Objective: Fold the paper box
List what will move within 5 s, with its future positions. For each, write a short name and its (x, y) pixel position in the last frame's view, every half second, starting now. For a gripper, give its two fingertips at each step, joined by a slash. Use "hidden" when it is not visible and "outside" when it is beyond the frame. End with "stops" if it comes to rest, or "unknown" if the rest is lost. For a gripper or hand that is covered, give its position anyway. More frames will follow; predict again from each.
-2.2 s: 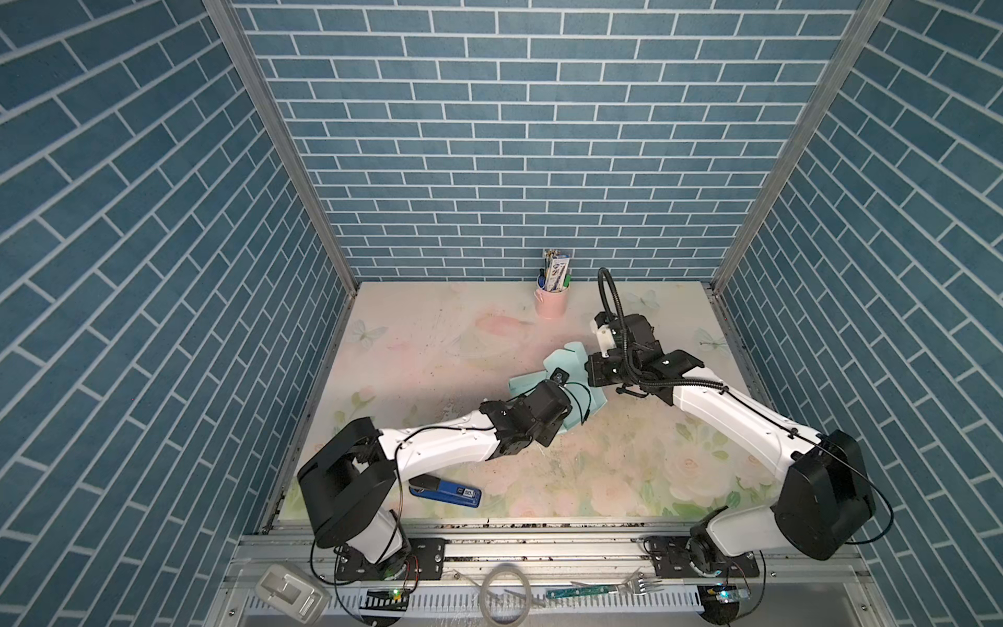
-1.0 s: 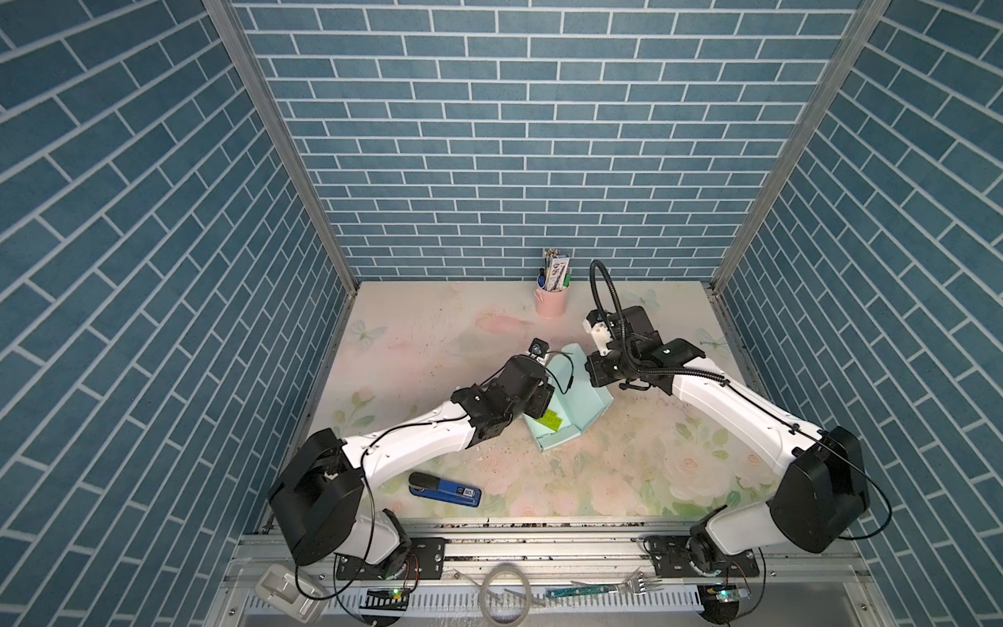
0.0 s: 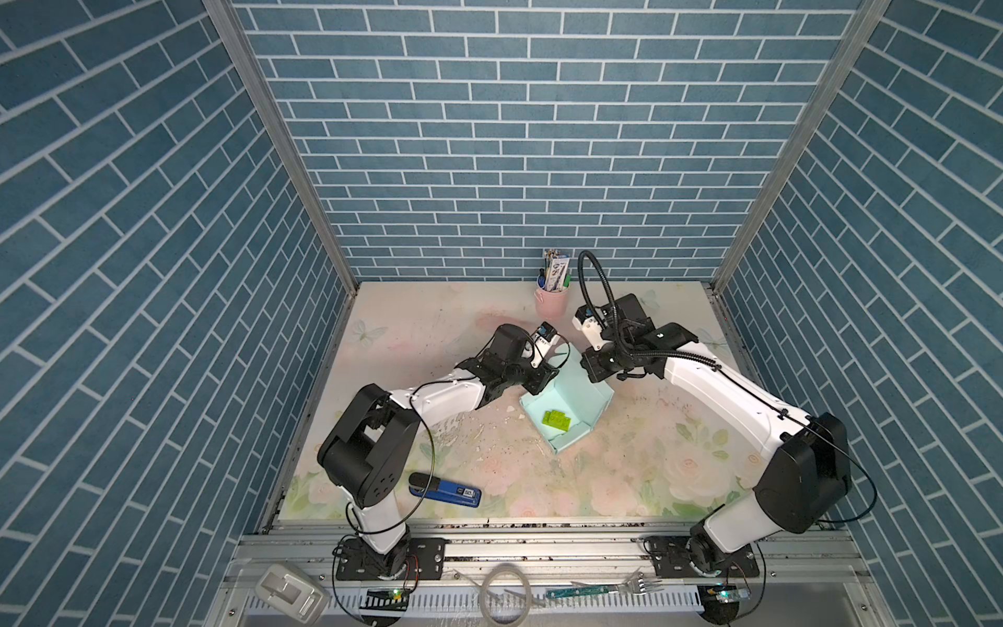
light teal paper box: (567, 401) (567, 401) (569, 397) (568, 388) (550, 379) stops
robot's left gripper: (546, 362)/(558, 371) (555, 365)/(560, 370) (557, 362)/(557, 362) (541, 360)/(541, 360) (518, 363)/(518, 363) (516, 364)/(516, 364) (518, 366)/(518, 366) (519, 367)/(520, 367) (521, 365)/(521, 365) (522, 365)/(522, 365) (513, 363)/(531, 369)
robot's right gripper: (583, 364)/(584, 364) (583, 364)/(584, 364) (582, 360)/(582, 360) (577, 349)/(591, 343) (593, 356)/(612, 348) (590, 369)/(605, 363) (584, 367)/(598, 361) (581, 351)/(589, 348) stops

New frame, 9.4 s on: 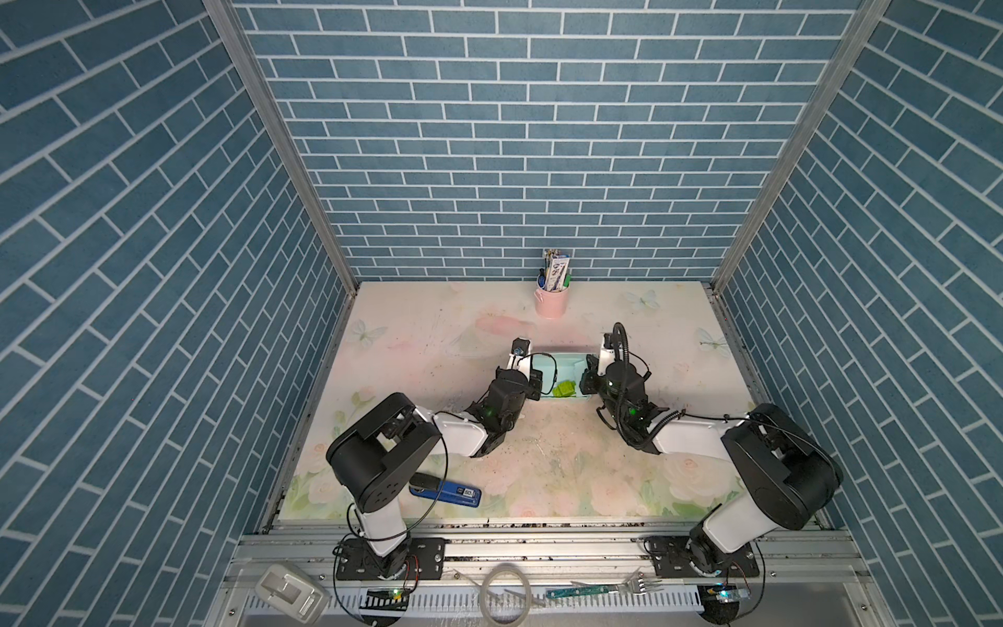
light teal paper box: (561, 376) (561, 380) (561, 383) (558, 388) (549, 393) (541, 398) (534, 406) (533, 409) (527, 408) (525, 408) (533, 417)
robot's left gripper: (532, 357)/(532, 357) (531, 366)/(532, 366) (533, 369)/(533, 369) (517, 383)/(531, 388) (494, 394)/(512, 397) (485, 375)/(504, 376) (498, 378)/(516, 380) (500, 382)/(518, 385) (502, 381)/(520, 383) (499, 389)/(518, 391) (499, 397)/(517, 399)
robot's right gripper: (588, 356)/(588, 356) (587, 362)/(587, 362) (588, 366)/(588, 366) (585, 370)/(586, 370) (580, 372)/(580, 372) (565, 376)/(566, 375) (557, 380)/(557, 380) (554, 383)/(555, 382) (545, 380)/(545, 379) (538, 387)/(542, 382) (541, 401)/(554, 388)

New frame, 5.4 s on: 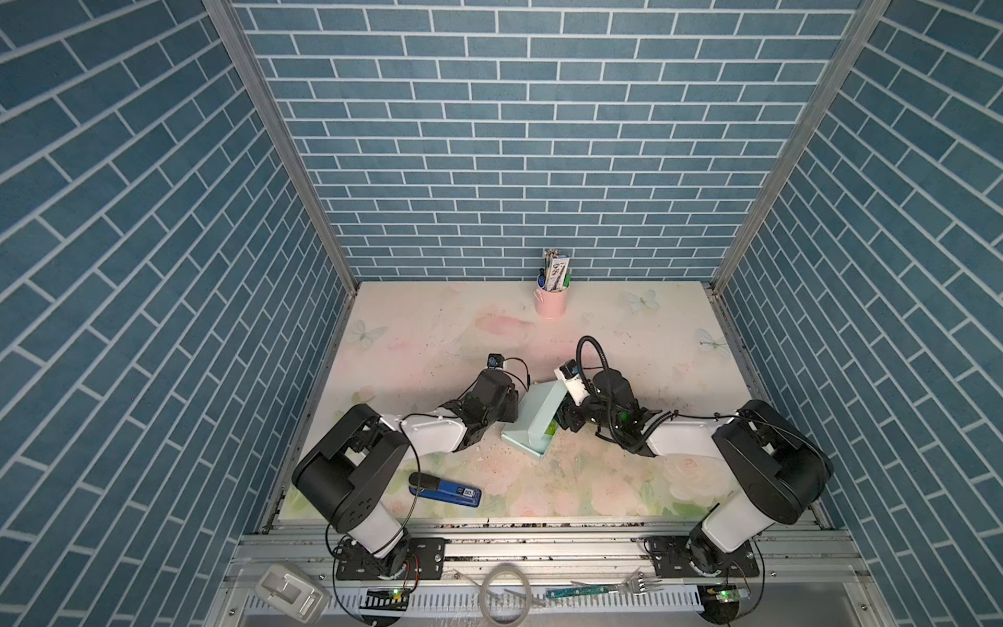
light teal paper box: (534, 419) (536, 419) (538, 419) (544, 421) (550, 425) (553, 429) (552, 431) (550, 431) (563, 424) (580, 414) (578, 412)
robot's left gripper: (500, 395)/(517, 397) (499, 395)/(517, 397) (503, 381)/(522, 383) (527, 386)/(546, 392) (531, 395)/(549, 400) (534, 399)/(552, 404) (531, 393)/(553, 399) (482, 404)/(504, 403) (490, 440)/(510, 441) (530, 399)/(550, 401) (521, 408)/(541, 408)
robot's right gripper: (544, 406)/(559, 392) (555, 416)/(571, 403) (574, 415)/(591, 408) (590, 410)/(607, 410) (591, 411)/(608, 411) (596, 410)/(613, 410) (591, 408)/(608, 407) (586, 410)/(602, 409) (589, 405)/(608, 405) (600, 406)/(619, 407) (594, 407)/(611, 409)

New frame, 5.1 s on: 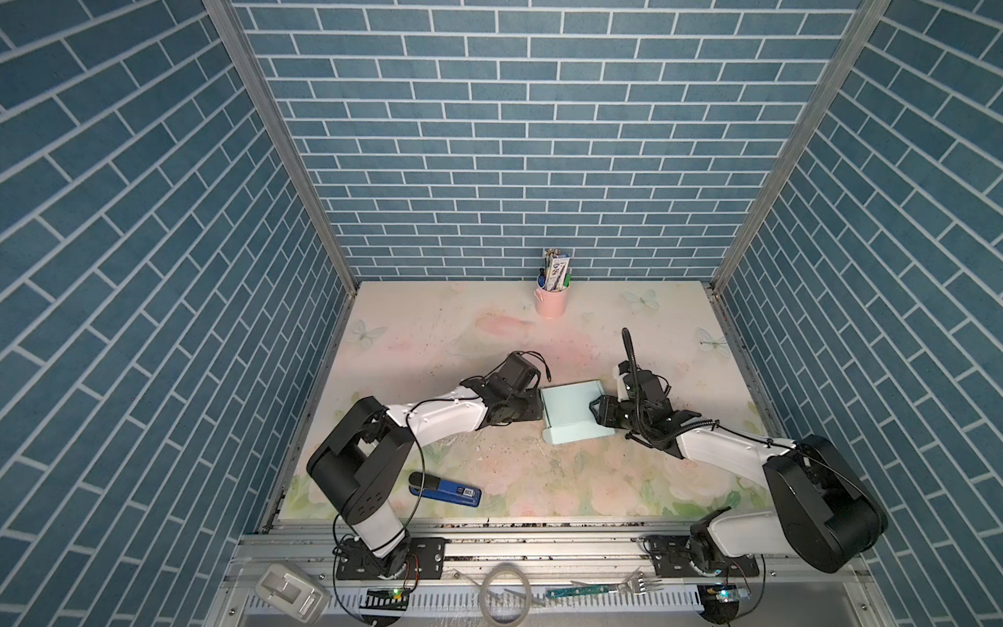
light teal paper box: (577, 412) (547, 400) (536, 395) stops
robot's left gripper: (523, 409)/(542, 407) (514, 395)/(532, 389) (485, 389)/(508, 382) (472, 415)/(499, 408) (492, 429)/(516, 423) (508, 430)/(531, 423) (512, 429)/(535, 422) (510, 427)/(533, 421) (483, 416)/(507, 410) (494, 418)/(517, 414) (501, 416)/(522, 411)
robot's right gripper: (590, 406)/(607, 409) (562, 393)/(576, 397) (563, 385)/(581, 389) (578, 403)/(597, 405) (568, 411)/(586, 412) (565, 408)/(582, 409) (556, 407)/(570, 408) (554, 407)/(566, 407) (558, 404)/(571, 404) (556, 408)/(568, 408) (551, 409)/(561, 409)

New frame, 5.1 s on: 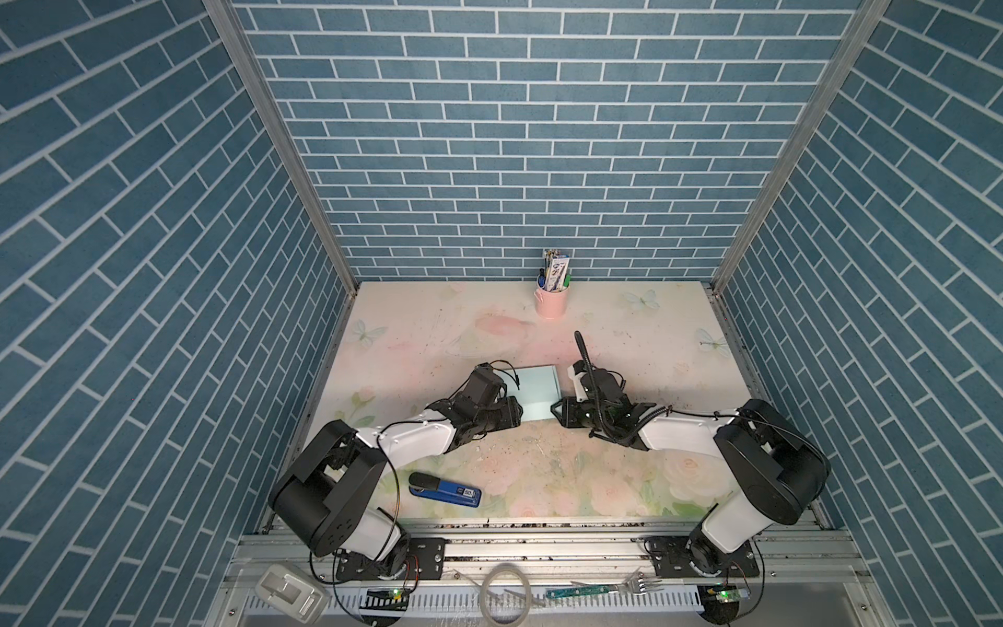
robot's left gripper: (501, 416)/(522, 411) (501, 416)/(522, 411) (502, 415)/(523, 410) (501, 418)/(522, 414) (501, 422)/(522, 417) (501, 421)/(522, 417) (497, 421)/(518, 417) (487, 412)/(508, 407) (478, 403)/(499, 398) (468, 394)/(489, 387) (467, 395)/(489, 389)
robot's right gripper: (551, 409)/(561, 409) (551, 408)/(560, 409) (551, 405)/(559, 406) (551, 408)/(559, 409) (552, 407)/(560, 407) (550, 402)/(559, 402) (554, 398)/(562, 398) (556, 398)/(564, 398) (549, 386)/(556, 387) (544, 381)/(551, 381) (554, 379)/(562, 378)

